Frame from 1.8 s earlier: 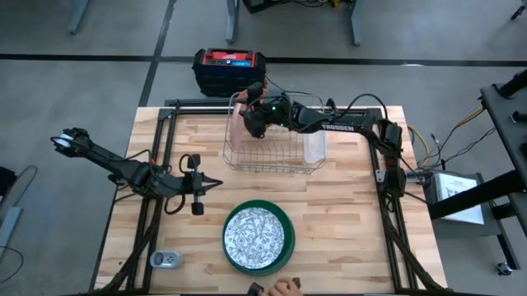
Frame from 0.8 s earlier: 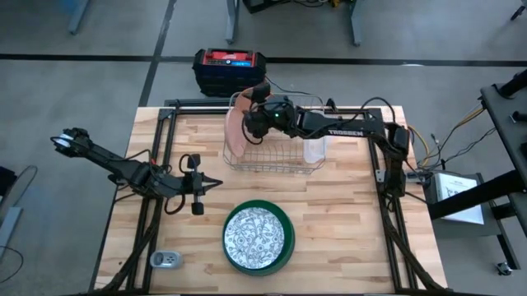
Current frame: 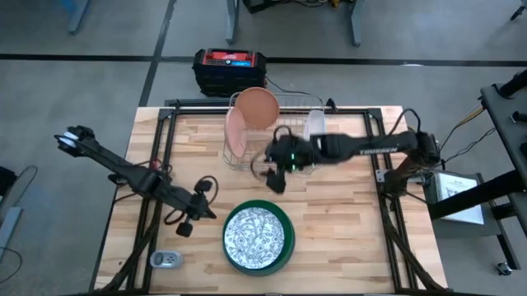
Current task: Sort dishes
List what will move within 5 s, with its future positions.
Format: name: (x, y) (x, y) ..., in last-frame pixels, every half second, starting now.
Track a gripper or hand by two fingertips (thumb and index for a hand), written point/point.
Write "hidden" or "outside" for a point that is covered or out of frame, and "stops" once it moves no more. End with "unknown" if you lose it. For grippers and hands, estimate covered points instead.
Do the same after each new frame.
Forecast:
black and white floral plate: (254, 238) (254, 238) (254, 238) (255, 238) (257, 238) (256, 238) (256, 238) (257, 238) (258, 235) (259, 232) (260, 227)
robot's left gripper: (216, 218)/(216, 218) (223, 229)/(223, 229) (228, 235)/(228, 235) (233, 239)/(233, 239) (237, 241)/(237, 241) (237, 240)/(237, 240) (236, 238)/(236, 238) (234, 236)/(234, 236) stops
robot's right gripper: (260, 174)/(264, 162) (278, 211)/(285, 202) (278, 219)/(287, 212) (277, 228)/(286, 222) (270, 233)/(279, 225) (267, 224)/(270, 221) (269, 220)/(269, 220) (273, 219)/(274, 217) (271, 218)/(275, 214) (271, 213)/(271, 212) (270, 207)/(270, 207)

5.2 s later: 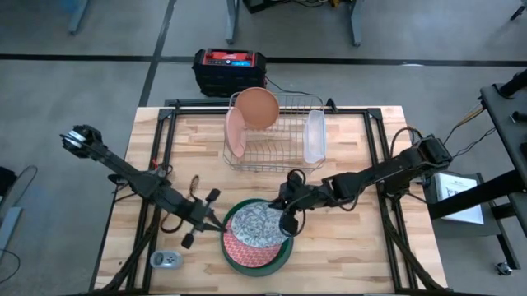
black and white floral plate: (260, 224) (259, 211) (259, 198) (261, 164) (263, 130) (260, 125) stops
human hand: outside outside outside outside (311, 294)/(315, 292) (293, 294)/(294, 290) (278, 294)/(281, 292) (268, 294)/(273, 287) (275, 294)/(277, 287) (273, 294)/(272, 286) (270, 294)/(267, 285)
robot's left gripper: (227, 232)/(227, 232) (214, 223)/(214, 223) (196, 210)/(196, 210) (174, 195)/(174, 195) (157, 181)/(157, 181) (163, 171)/(163, 171) (167, 169)/(167, 169) (168, 170)/(168, 170) stops
robot's right gripper: (269, 205)/(269, 205) (266, 204)/(266, 204) (270, 185)/(270, 185) (274, 139)/(274, 139) (272, 118)/(272, 118) (264, 127)/(264, 127) (260, 129)/(260, 129) (257, 129)/(257, 129) (260, 129)/(260, 129) (258, 134)/(258, 134) (257, 134)/(257, 134)

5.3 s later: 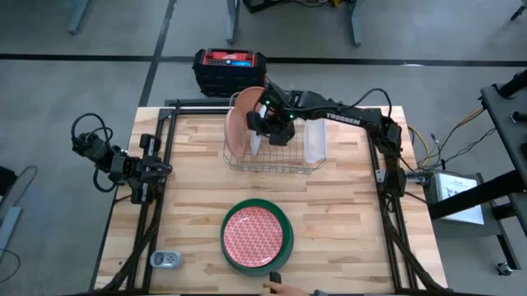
human hand: (268, 294)/(263, 284) (261, 294)/(261, 280) (255, 292)/(260, 276) (262, 288)/(266, 271) outside outside outside outside outside outside outside
robot's left gripper: (172, 172)/(172, 172) (172, 172)/(172, 172) (173, 172)/(173, 173) (174, 173)/(174, 173) (190, 162)/(190, 162) (208, 194)/(208, 194) (217, 214)/(217, 214) (221, 233)/(221, 233) (224, 242)/(224, 242) stops
robot's right gripper: (257, 135)/(257, 135) (255, 136)/(254, 136) (250, 131)/(246, 130) (249, 127)/(244, 124) (261, 99)/(259, 93) (277, 133)/(279, 129) (272, 196)/(274, 192) (276, 221)/(281, 215) (273, 233)/(281, 227) (273, 230)/(281, 224) (267, 234)/(276, 228)

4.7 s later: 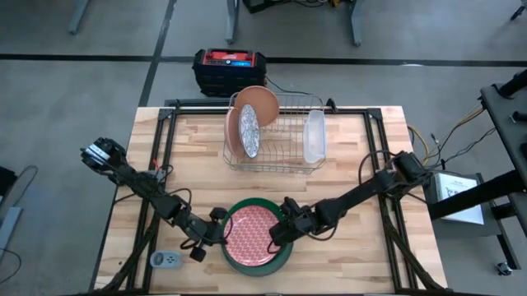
red patterned plate: (253, 236) (251, 234) (248, 232) (245, 230) (246, 227) (251, 221) (264, 183) (281, 142) (279, 126) (276, 120) (274, 117)
robot's left gripper: (227, 243)/(227, 243) (228, 242)/(228, 242) (228, 240)/(228, 240) (228, 244)/(228, 244) (218, 243)/(218, 243) (204, 238)/(204, 238) (188, 231)/(188, 231) (190, 212)/(190, 212) (198, 192)/(198, 192) (200, 187)/(200, 187) (200, 187)/(200, 187)
robot's right gripper: (274, 230)/(283, 224) (265, 233)/(273, 228) (263, 227)/(265, 225) (264, 222)/(264, 222) (265, 218)/(265, 218) (266, 212)/(266, 212) (282, 170)/(282, 170) (297, 128)/(297, 128) (284, 119)/(284, 119) (279, 119)/(279, 119) (274, 117)/(274, 117)

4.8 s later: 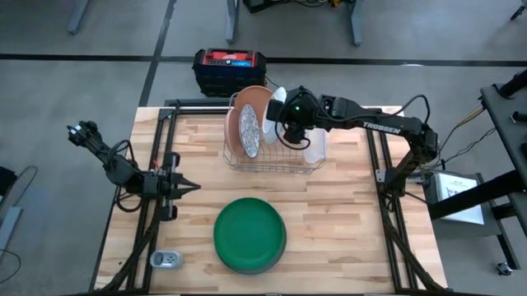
red patterned plate: (274, 116) (272, 119) (272, 124) (271, 126) (269, 127) (268, 128) (268, 128) (268, 128) (268, 128) (265, 130) (263, 132)
robot's right gripper: (275, 115)/(275, 115) (272, 119)/(272, 119) (270, 123)/(270, 123) (269, 127)/(269, 127) (268, 129)/(268, 129) (268, 129)/(268, 129) (269, 129)/(269, 129) (269, 129)/(269, 129) (268, 131)/(268, 131) (265, 129)/(261, 128) (262, 127)/(257, 125)

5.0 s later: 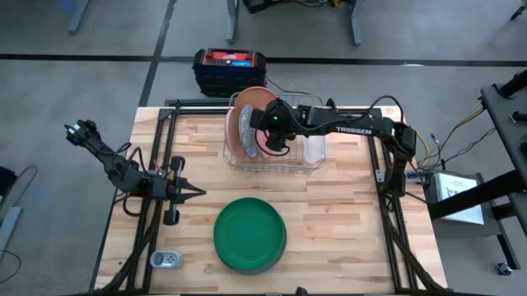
robot's left gripper: (206, 193)/(206, 193) (207, 194)/(207, 194) (210, 196)/(210, 196) (213, 212)/(213, 212) (214, 229)/(214, 229) (216, 237)/(216, 237) (216, 237)/(216, 237) (217, 237)/(217, 237) (218, 237)/(218, 237) (216, 239)/(216, 239) (208, 234)/(208, 234)
robot's right gripper: (262, 127)/(257, 125) (280, 102)/(276, 97) (301, 114)/(303, 110) (292, 173)/(294, 170) (287, 217)/(289, 214) (279, 222)/(285, 217) (271, 219)/(278, 213) (267, 216)/(272, 211) (270, 209)/(270, 209) (267, 204)/(267, 204) (279, 174)/(279, 174)

